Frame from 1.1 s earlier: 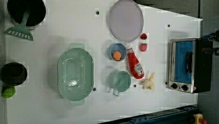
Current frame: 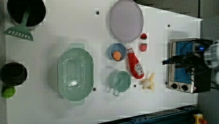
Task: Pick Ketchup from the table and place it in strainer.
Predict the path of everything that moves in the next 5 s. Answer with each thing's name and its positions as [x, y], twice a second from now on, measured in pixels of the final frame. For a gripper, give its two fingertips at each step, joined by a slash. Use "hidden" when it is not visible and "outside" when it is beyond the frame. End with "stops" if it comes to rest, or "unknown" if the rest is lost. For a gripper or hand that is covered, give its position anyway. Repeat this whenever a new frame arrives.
red ketchup bottle: [135, 64] [135, 64] [135, 64] [136, 65] [137, 63] [144, 60] [153, 58] [150, 58] [118, 66] [86, 73] [77, 75]
robot gripper: [163, 63]/[172, 62] [147, 66]/[158, 65] [139, 66]/[151, 66] [131, 71]/[142, 70] [131, 69]/[142, 68] [138, 68]/[149, 67] [145, 67]/[157, 66] [142, 68]/[155, 68] [111, 75]/[124, 74] [80, 81]/[93, 81] [102, 74]/[112, 78]

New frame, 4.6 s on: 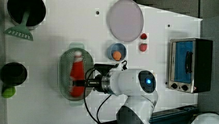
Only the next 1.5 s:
robot gripper: [72, 83]/[84, 83] [114, 70]/[123, 76] [156, 57]/[163, 69] [198, 43]/[202, 62]

